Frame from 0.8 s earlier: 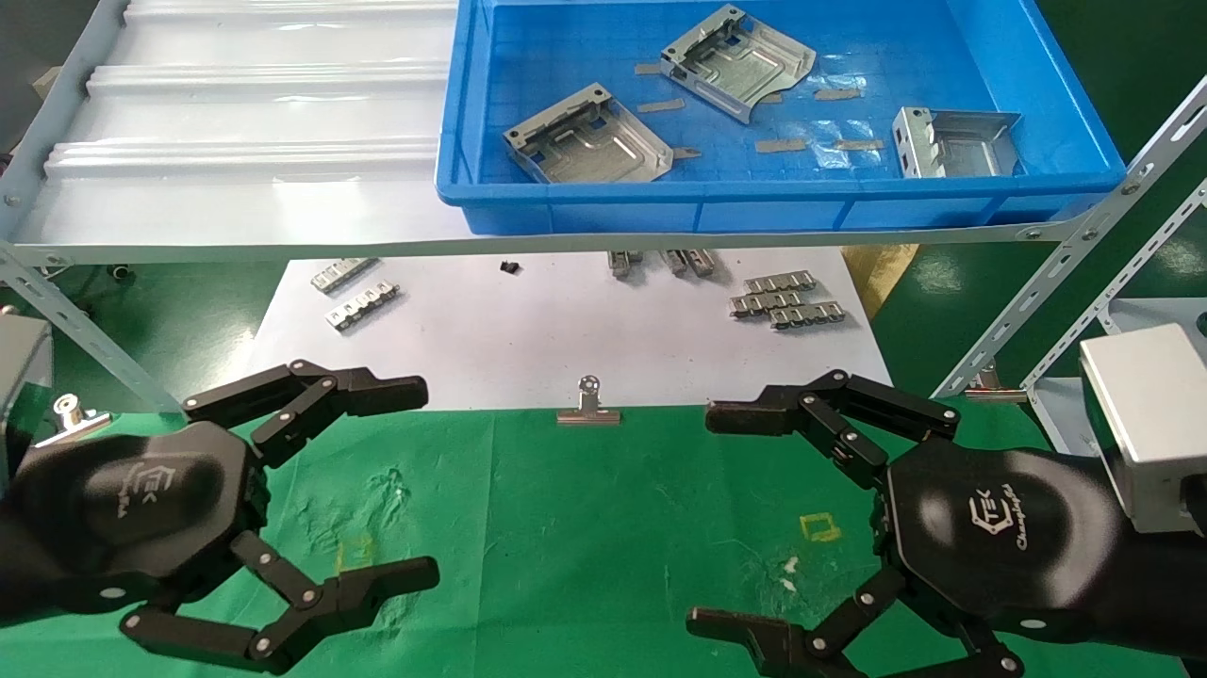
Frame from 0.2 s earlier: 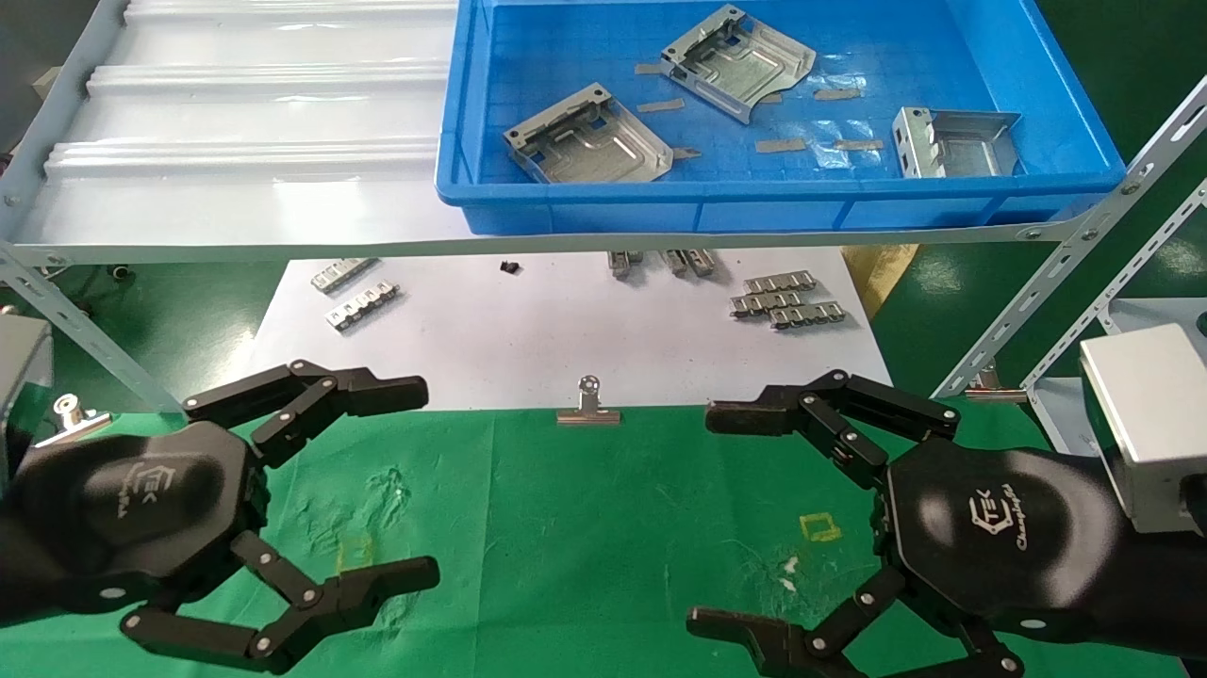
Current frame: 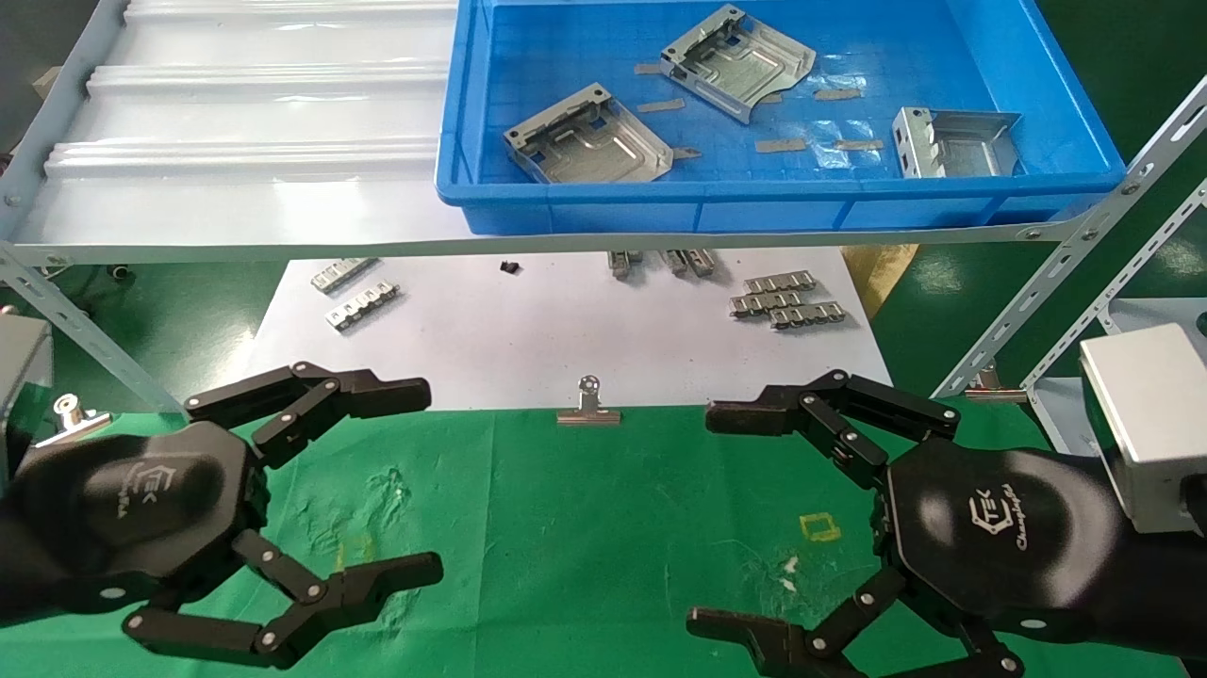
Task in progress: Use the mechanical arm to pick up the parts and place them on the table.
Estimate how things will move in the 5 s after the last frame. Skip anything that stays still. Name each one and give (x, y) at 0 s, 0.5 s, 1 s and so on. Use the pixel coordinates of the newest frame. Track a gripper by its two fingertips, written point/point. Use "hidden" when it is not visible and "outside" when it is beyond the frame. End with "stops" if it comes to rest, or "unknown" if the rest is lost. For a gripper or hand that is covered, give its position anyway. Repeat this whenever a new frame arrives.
flat stamped metal housing: (588, 141) (588, 141) (588, 141) (588, 141) (588, 141) (610, 109) (632, 76) (639, 69) (625, 100) (611, 131) (605, 143)
robot's left gripper: (431, 560)/(431, 397) (445, 538)/(443, 411) (460, 498)/(458, 440) (463, 475)/(463, 461) (463, 472)/(463, 464) (463, 478)/(463, 458) (458, 506)/(456, 434) (441, 544)/(440, 407) (430, 562)/(430, 396) stops
robot's right gripper: (712, 643)/(715, 472) (712, 643)/(715, 472) (712, 643)/(715, 472) (688, 468)/(712, 340) (657, 124)/(715, 72) (649, 119)/(705, 77) (652, 115)/(695, 87) (665, 96)/(682, 85) (689, 74)/(694, 71) (683, 83)/(696, 75) (679, 102)/(691, 94)

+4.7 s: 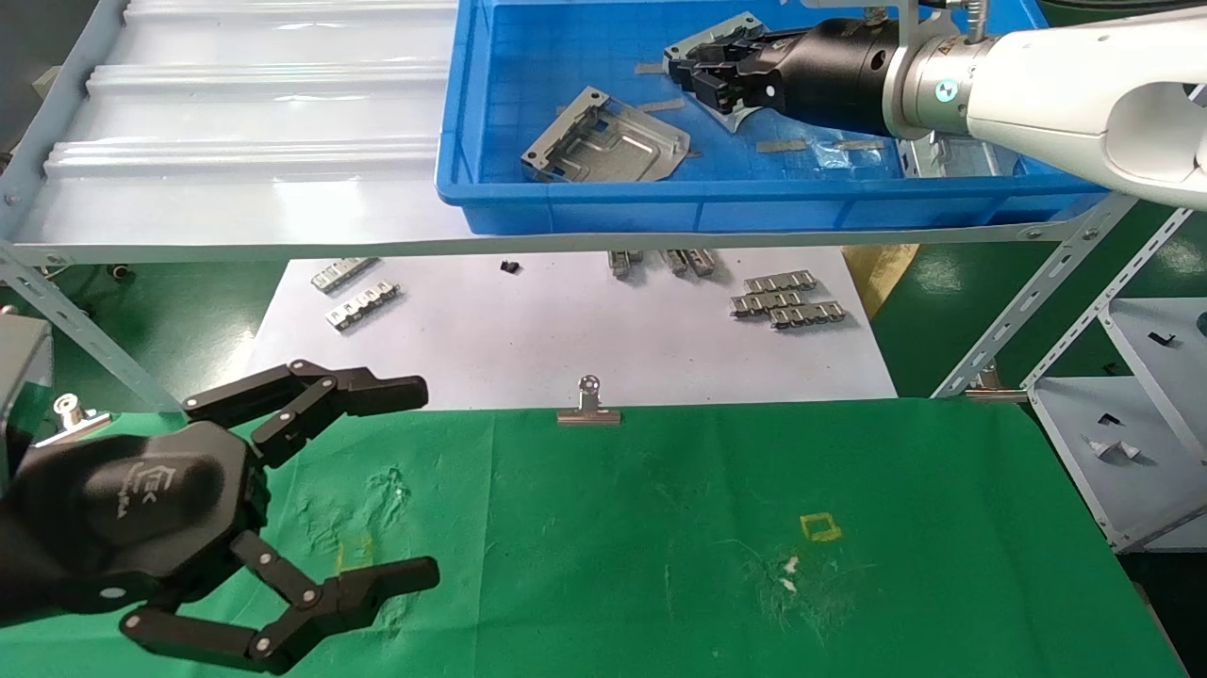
flat stamped metal housing: (737, 70) (733, 57) (728, 43) (700, 62) (745, 328) (803, 514) (825, 520) (833, 507) stops
robot's right gripper: (680, 91)/(696, 81) (679, 107)/(686, 102) (672, 67)/(675, 65) (664, 129)/(666, 124) (748, 400)/(747, 394) (818, 569)/(817, 564) (837, 594)/(835, 590) (846, 581)/(844, 575) (818, 552)/(810, 523) (807, 553)/(791, 485) (763, 570)/(750, 476)

